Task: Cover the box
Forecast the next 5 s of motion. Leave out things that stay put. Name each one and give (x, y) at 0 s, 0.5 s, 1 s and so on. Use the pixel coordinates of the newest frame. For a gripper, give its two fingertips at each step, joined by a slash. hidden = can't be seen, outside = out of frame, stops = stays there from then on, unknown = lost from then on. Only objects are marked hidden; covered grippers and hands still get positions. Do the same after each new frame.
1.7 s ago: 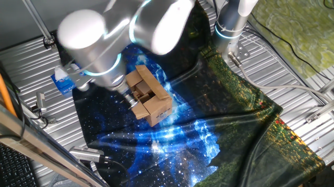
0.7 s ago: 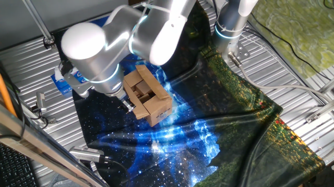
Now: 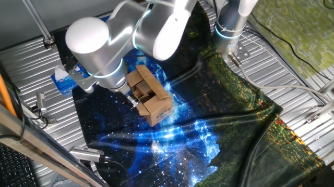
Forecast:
gripper: (130, 105)/(130, 105) (135, 102)/(135, 102) (140, 99)/(140, 99) (141, 98)/(141, 98) (141, 98)/(141, 98) (141, 98)/(141, 98) (142, 98)/(142, 98) (141, 98)/(141, 98) (141, 92)/(141, 92) (141, 90)/(141, 90) (144, 89)/(144, 89)

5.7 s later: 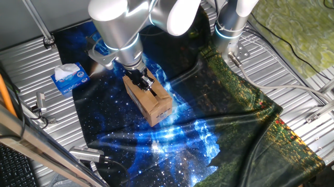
gripper: (145, 90)/(144, 89) (146, 91)/(142, 89) (145, 91)/(141, 89) (146, 89)/(142, 87) (148, 89)/(143, 87) (149, 89)/(142, 87) (150, 89)/(141, 87) (151, 88)/(142, 87) stops

